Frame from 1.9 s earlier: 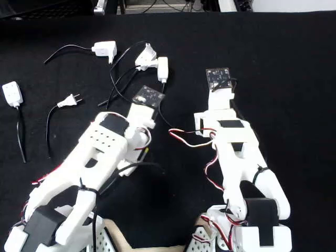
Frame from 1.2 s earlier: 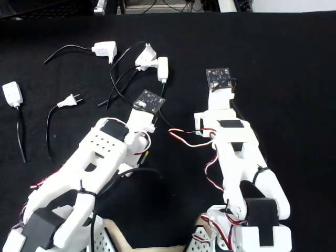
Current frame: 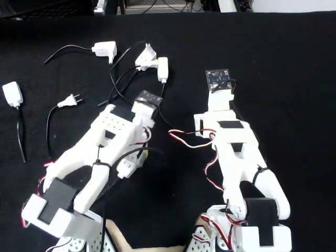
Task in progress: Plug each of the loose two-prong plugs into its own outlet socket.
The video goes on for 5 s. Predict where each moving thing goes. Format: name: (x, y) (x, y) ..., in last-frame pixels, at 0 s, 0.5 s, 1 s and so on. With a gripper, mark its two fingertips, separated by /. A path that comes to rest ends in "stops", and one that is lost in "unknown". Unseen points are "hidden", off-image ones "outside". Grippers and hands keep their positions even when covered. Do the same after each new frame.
white outlet socket with inserted plug: (129, 165) (128, 167) (127, 167) (128, 159) (124, 94) (129, 69) (127, 71) stops
left gripper: (139, 167)/(125, 159) (137, 170)/(122, 161) (135, 171)/(119, 163) (135, 162)/(120, 156) (132, 98)/(118, 92) (138, 72)/(123, 67) (135, 68)/(115, 65) (124, 65)/(99, 64) (63, 70)/(39, 77) (28, 75)/(3, 86) (30, 83)/(5, 92)

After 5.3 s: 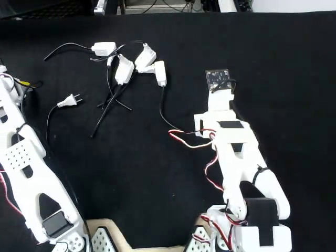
white outlet socket with black cord: (13, 94) hidden hidden hidden hidden (119, 132) (132, 155) (140, 169) stops
left gripper: (32, 87)/(6, 96) (32, 96)/(11, 103) (32, 106)/(15, 110) (53, 115)/(38, 116) (87, 125)/(73, 121) (122, 136)/(108, 127) (141, 161)/(128, 150) (148, 175)/(135, 163) (147, 170)/(132, 156) (129, 134)/(114, 123) (83, 107)/(68, 99)
right gripper: (217, 120)/(224, 120) (217, 119)/(224, 119) (217, 119)/(224, 119) (219, 119)/(226, 119) (223, 119)/(229, 119) (227, 119)/(233, 119) (230, 119)/(237, 119) stops

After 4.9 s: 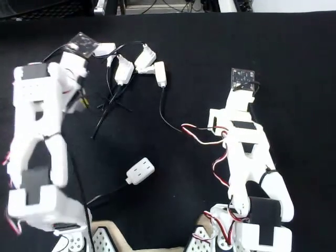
white two-prong plug with black cord: hidden (68, 102) (72, 109) (72, 108) (72, 108) (72, 108) (73, 109) (75, 111) (75, 111) (75, 111) (78, 109)
left gripper: (87, 109)/(70, 100) (70, 102)/(59, 96) (72, 106)/(62, 100) (78, 105)/(67, 98) (78, 103)/(67, 96) (75, 97)/(62, 95) (76, 100)/(61, 99) (71, 98)/(60, 93) (70, 113)/(66, 99) (73, 118)/(72, 104) (75, 115)/(75, 105)

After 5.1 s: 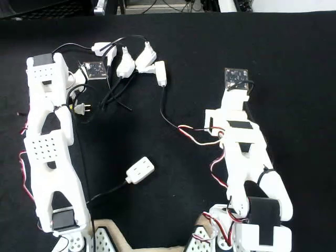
white two-prong plug with black cord: (79, 109) (83, 109) (87, 110) (89, 107) hidden hidden hidden (150, 96) (161, 119) stops
left gripper: (75, 114)/(76, 104) (79, 113)/(80, 104) (87, 129)/(85, 104) (87, 113)/(88, 103) (79, 93)/(79, 84) (86, 84)/(85, 75) (116, 92)/(116, 82) (147, 103)/(148, 92) (160, 126)/(160, 115) (158, 138)/(160, 115) (164, 131)/(166, 112)
right gripper: (228, 117)/(234, 118) (228, 117)/(234, 118) (228, 117)/(234, 118) (228, 117)/(234, 118) (228, 117)/(234, 117) (229, 117)/(235, 117) (232, 117)/(238, 117) (242, 117)/(248, 118) (255, 120)/(261, 122) stops

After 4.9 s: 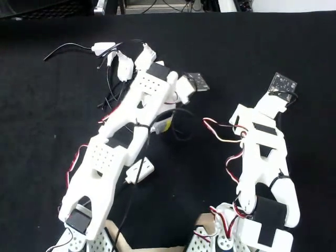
white two-prong plug with black cord: (161, 119) (165, 118) (168, 118) (168, 118) (170, 117) (174, 115) (176, 114) hidden hidden (155, 123) (160, 132)
left gripper: (163, 132)/(165, 112) (167, 130)/(168, 114) (170, 129)/(170, 115) (170, 134)/(170, 115) (171, 136)/(171, 115) (176, 127)/(175, 113) (187, 118)/(183, 108) (187, 113)/(180, 106) (165, 119)/(158, 112) (161, 127)/(154, 121) (164, 136)/(158, 130)
right gripper: (255, 120)/(261, 122) (255, 120)/(261, 122) (255, 120)/(261, 122) (255, 120)/(261, 122) (255, 120)/(261, 122) (255, 120)/(261, 122) (257, 121)/(263, 123) (260, 122)/(266, 125) (250, 115)/(256, 117) (218, 101)/(224, 101) (190, 97)/(197, 96)

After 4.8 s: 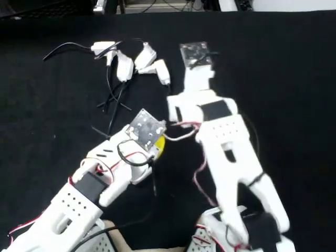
white two-prong plug with black cord: (159, 129) (162, 138) (162, 139) (161, 139) (160, 139) (159, 142) (158, 144) hidden (148, 145) (146, 139) (144, 133)
left gripper: (163, 133)/(156, 127) (166, 142)/(160, 135) (167, 143)/(160, 136) (166, 142)/(159, 136) (165, 142)/(157, 136) (164, 143)/(156, 137) (163, 145)/(156, 139) (161, 147)/(153, 140) (156, 145)/(149, 139) (153, 139)/(145, 134) (149, 133)/(142, 128)
right gripper: (193, 96)/(200, 94) (186, 100)/(194, 98) (182, 111)/(195, 107) (178, 118)/(194, 111) (175, 124)/(193, 115) (165, 133)/(179, 126) (159, 134)/(170, 129) (158, 130)/(168, 125) (159, 125)/(168, 120) (168, 119)/(176, 114) (176, 112)/(184, 108)

